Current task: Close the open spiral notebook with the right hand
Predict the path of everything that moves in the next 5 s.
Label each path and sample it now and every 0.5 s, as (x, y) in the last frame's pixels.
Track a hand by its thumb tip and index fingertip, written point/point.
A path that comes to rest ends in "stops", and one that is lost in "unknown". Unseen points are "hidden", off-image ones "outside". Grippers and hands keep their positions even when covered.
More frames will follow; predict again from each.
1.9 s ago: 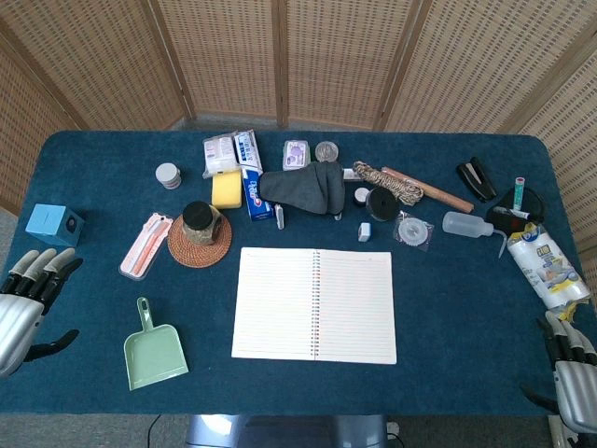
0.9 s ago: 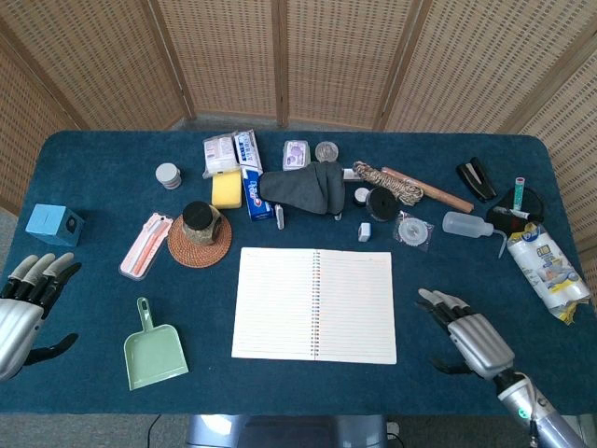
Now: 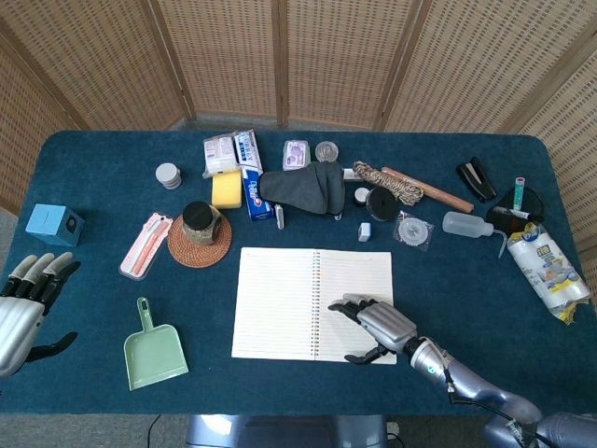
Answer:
white spiral notebook: (315, 305) (327, 311) (350, 323) (365, 332) (368, 334) (368, 334) (368, 336) (368, 336) (373, 341) (376, 346) (376, 346)
left robot hand: (76, 334)/(79, 263) (82, 336)/(86, 265) (87, 337)/(93, 267) (88, 337)/(93, 267) (88, 338)/(93, 268) (86, 338)/(90, 268) (88, 339)/(91, 269) (85, 340)/(89, 270) (88, 340)/(92, 270) (90, 340)/(95, 271) (94, 340)/(100, 271)
right robot hand: (345, 357)/(328, 308) (362, 364)/(346, 317) (383, 378)/(370, 335) (398, 389)/(391, 352) (398, 389)/(391, 351) (389, 380)/(379, 335) (393, 392)/(383, 349) (393, 385)/(385, 343) (397, 393)/(389, 351) (400, 399)/(392, 354) (424, 403)/(418, 347)

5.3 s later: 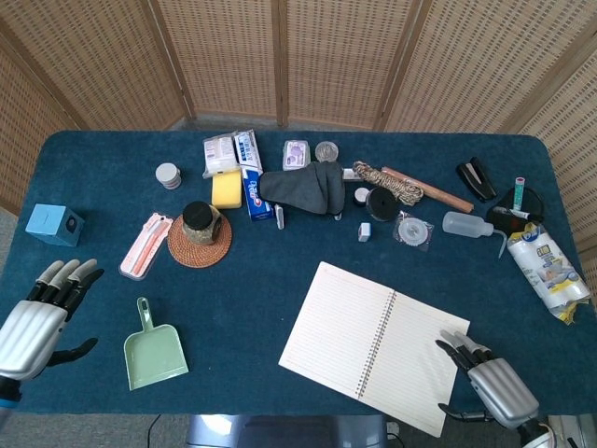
left robot hand: (97, 340)/(104, 271) (103, 341)/(111, 272) (106, 342)/(115, 273) (105, 343)/(117, 275) (109, 343)/(119, 275) (110, 343)/(122, 274) (111, 343)/(123, 274) (110, 344)/(121, 275) stops
right robot hand: (439, 405)/(436, 342) (485, 421)/(470, 351) (487, 432)/(475, 363) (478, 432)/(465, 365) (465, 427)/(448, 363) (453, 431)/(440, 365) (449, 429)/(437, 364) (448, 427)/(437, 363) (444, 427)/(434, 365) (438, 421)/(427, 366) (437, 413)/(425, 381)

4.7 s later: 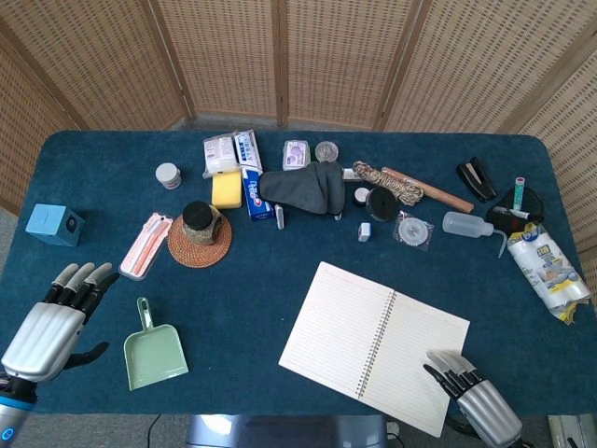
white spiral notebook: (376, 346) (374, 345) (369, 334) (361, 318) (334, 306) (307, 297) (285, 295) (278, 296) (275, 296) stops
left robot hand: (108, 343)/(118, 274) (106, 343)/(118, 274) (106, 343)/(117, 274) (99, 344)/(107, 274) (92, 343)/(98, 273) (85, 343)/(89, 272) (79, 343)/(80, 272) (77, 343)/(77, 272) (75, 343)/(74, 272) (71, 344)/(70, 272) (69, 346)/(67, 275)
right robot hand: (437, 415)/(424, 366) (437, 411)/(425, 390) (442, 394)/(434, 378) (437, 362)/(429, 346) (402, 338)/(393, 325) (361, 319)/(343, 304) (328, 309)/(298, 275) (317, 301)/(294, 248) (294, 306)/(274, 249) (283, 314)/(253, 263) (299, 306)/(271, 256)

